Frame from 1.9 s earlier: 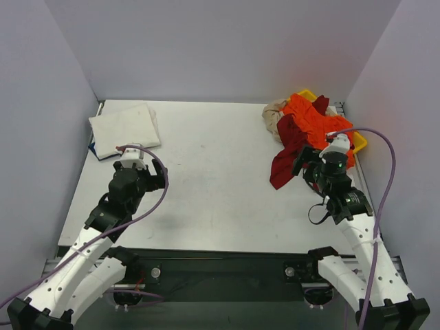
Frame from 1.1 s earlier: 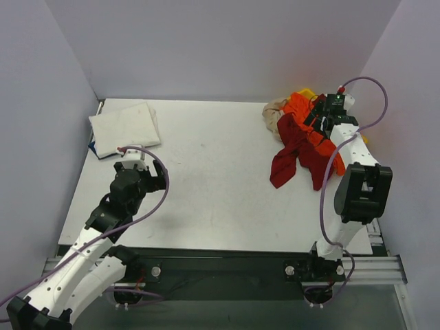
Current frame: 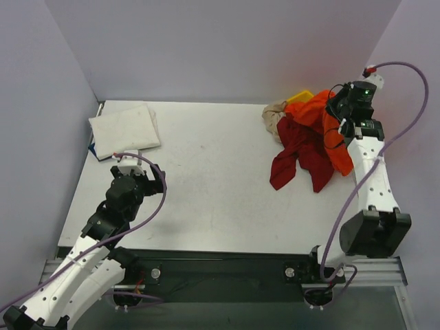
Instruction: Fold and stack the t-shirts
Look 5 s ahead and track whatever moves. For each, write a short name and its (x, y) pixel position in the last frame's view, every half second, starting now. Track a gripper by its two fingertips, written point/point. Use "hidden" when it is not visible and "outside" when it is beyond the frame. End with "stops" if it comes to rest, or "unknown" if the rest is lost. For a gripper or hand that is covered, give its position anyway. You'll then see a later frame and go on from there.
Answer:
orange t-shirt: (327, 126) (286, 131) (213, 149) (222, 188) (222, 188) (222, 188) (222, 188) (222, 188) (222, 181) (222, 168) (232, 155)
robot's left gripper: (140, 171)/(163, 171) (140, 173)/(163, 172) (138, 173)/(162, 173) (154, 178)/(176, 180) (154, 181)/(174, 179) (164, 187)/(182, 185) (156, 182)/(175, 178) (159, 183)/(173, 180) (159, 178)/(170, 175) (167, 166)/(167, 166) (133, 128)/(133, 128)
robot's right gripper: (328, 101)/(330, 103) (270, 81)/(273, 80) (242, 91)/(246, 90) (266, 150)/(283, 153) (210, 186)/(224, 183) (214, 196)/(229, 191) (237, 186)/(239, 185) (259, 182)/(261, 181) (258, 182)/(261, 182) (263, 171)/(266, 171) (304, 146)/(307, 146)

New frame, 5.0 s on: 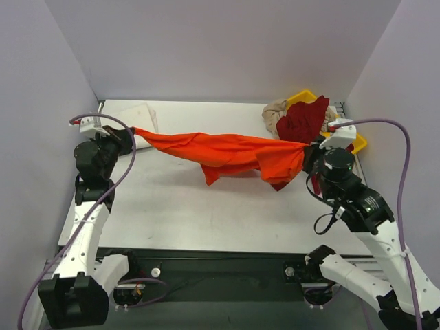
orange t-shirt: (234, 154) (232, 176) (230, 162) (246, 170) (258, 173) (258, 173) (258, 173) (258, 173) (253, 172) (235, 171) (224, 173)
robot's left gripper: (132, 128)/(132, 128) (124, 122)/(124, 122) (112, 105)/(112, 105) (149, 104)/(155, 102) (180, 158)/(193, 159) (210, 195)/(222, 199) (221, 192)/(231, 195) (225, 195)/(231, 196) (210, 176)/(210, 176) (144, 147)/(144, 147) (149, 158)/(149, 158)
robot's right gripper: (306, 146)/(310, 147) (322, 156)/(325, 157) (322, 160)/(326, 160) (317, 150)/(320, 151) (309, 153)/(312, 154) (304, 156)/(307, 157) (305, 155)/(308, 156) (304, 155)/(307, 156) (300, 156)/(303, 156) (298, 160)/(305, 162) (269, 179)/(283, 180)

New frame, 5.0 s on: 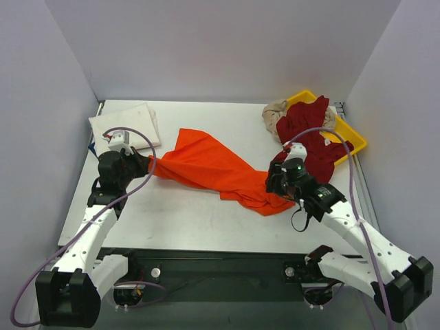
orange t-shirt: (223, 173) (223, 173) (223, 173) (221, 174) (215, 176) (213, 180) stops
robot's left gripper: (148, 158)/(148, 158) (149, 159)/(149, 159) (149, 159)/(149, 159) (141, 158)/(141, 158) (133, 156)/(133, 156) (136, 159)/(136, 159) (139, 158)/(139, 158) stops
robot's right gripper: (266, 182)/(280, 182) (263, 197)/(277, 197) (276, 201)/(285, 202) (281, 196)/(284, 196) (292, 202)/(296, 202) (291, 165)/(304, 169) (269, 181)/(283, 182) (255, 220)/(266, 220) (258, 225)/(269, 226) (255, 222)/(262, 223) (258, 227)/(264, 227)

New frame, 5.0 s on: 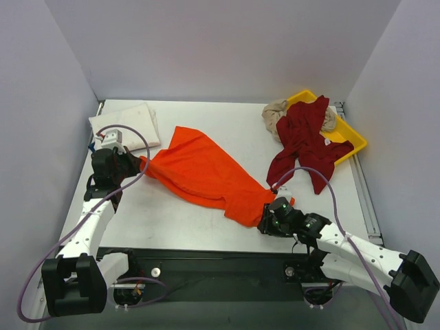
orange t-shirt: (214, 180) (214, 180) (214, 179) (212, 179) (219, 177) (216, 152) (212, 161) (214, 170) (223, 131) (221, 149) (218, 177)
robot's left gripper: (140, 159)/(140, 159) (140, 159)/(140, 159) (140, 159)/(140, 159) (141, 159)/(141, 159) (145, 149)/(145, 149) (113, 99)/(113, 99) (74, 88)/(74, 88) (132, 119)/(132, 119) (122, 115)/(122, 115) (84, 102)/(84, 102) (127, 121)/(132, 120)
robot's right gripper: (258, 227)/(264, 227) (256, 225)/(265, 225) (258, 224)/(261, 224) (262, 213)/(265, 213) (267, 175)/(269, 175) (300, 122)/(304, 122) (334, 102)/(338, 99) (262, 87)/(265, 87) (284, 87)/(288, 86) (342, 89)/(346, 87) (260, 66)/(263, 65)

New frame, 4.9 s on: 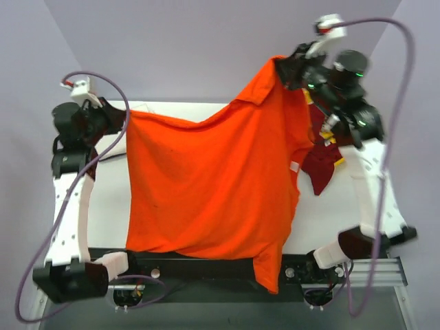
orange t-shirt: (219, 177) (213, 178) stops
robot's left gripper: (124, 111)/(125, 111) (128, 144)/(143, 139) (144, 172)/(159, 168) (130, 179)/(142, 174) (126, 185)/(133, 182) (127, 184)/(130, 183) (129, 183)/(129, 183) (126, 180)/(126, 180) (122, 176)/(122, 176) (121, 179)/(129, 175) (130, 188)/(134, 187)
robot's right gripper: (273, 61)/(276, 60) (251, 123)/(267, 129) (235, 140)/(251, 144) (236, 158)/(252, 161) (239, 161)/(256, 164) (240, 162)/(256, 165) stops

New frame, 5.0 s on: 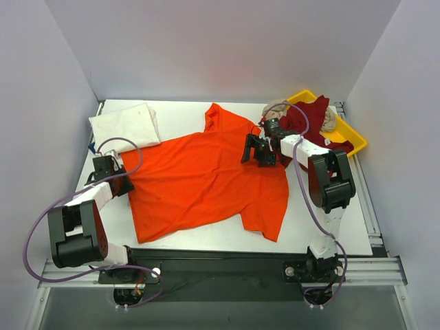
robot's left gripper: (130, 188)/(134, 187) (127, 190)/(131, 188) (128, 191)/(131, 189) (129, 190)/(129, 190) (125, 187)/(125, 187) (130, 191)/(133, 190) (129, 194)/(133, 192) (132, 193)/(132, 193) (127, 189)/(127, 189) (123, 191)/(128, 188) (132, 187)/(141, 183)

